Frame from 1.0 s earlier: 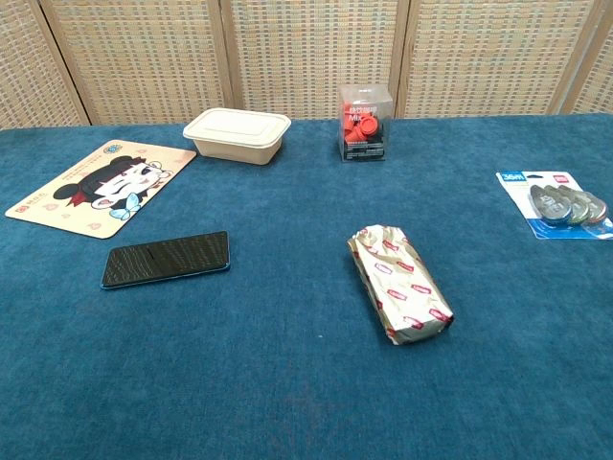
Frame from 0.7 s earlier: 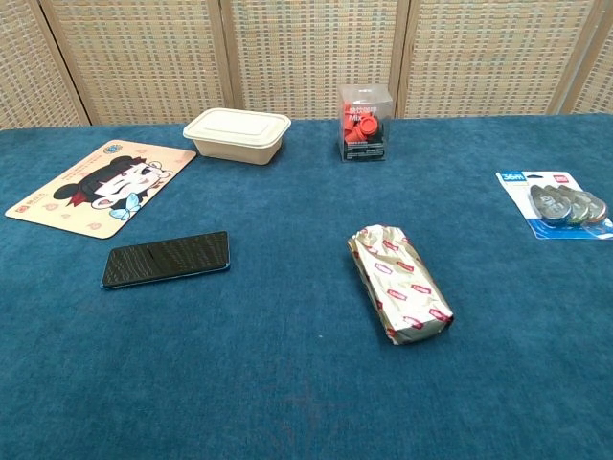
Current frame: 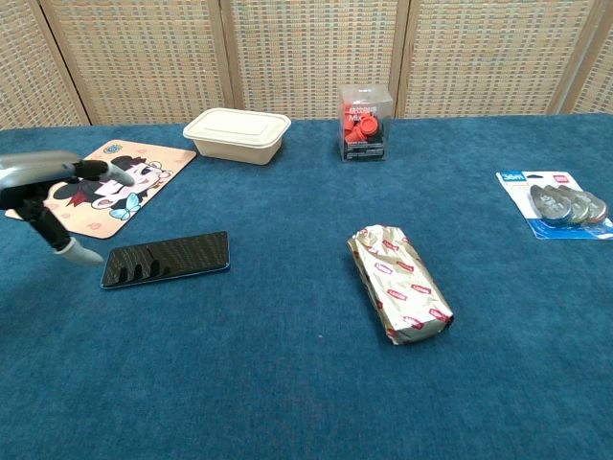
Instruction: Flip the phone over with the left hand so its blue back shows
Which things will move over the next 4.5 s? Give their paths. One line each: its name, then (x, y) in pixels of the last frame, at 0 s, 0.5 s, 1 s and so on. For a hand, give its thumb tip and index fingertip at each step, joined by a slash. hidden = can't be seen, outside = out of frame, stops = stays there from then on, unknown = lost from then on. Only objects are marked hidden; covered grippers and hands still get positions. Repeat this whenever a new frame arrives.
blue smartphone: (167, 259) (167, 259) (167, 259) (167, 259) (167, 258) (196, 236) (225, 215) (198, 206) (170, 219) (131, 267)
left robot hand: (101, 261)/(132, 182) (183, 274)/(199, 217) (202, 276)/(215, 224) (213, 278)/(221, 227) (211, 276)/(218, 229) (227, 243)/(236, 192) (237, 206)/(244, 155) (209, 188)/(222, 143) (149, 203)/(168, 160) (74, 207)/(72, 115)

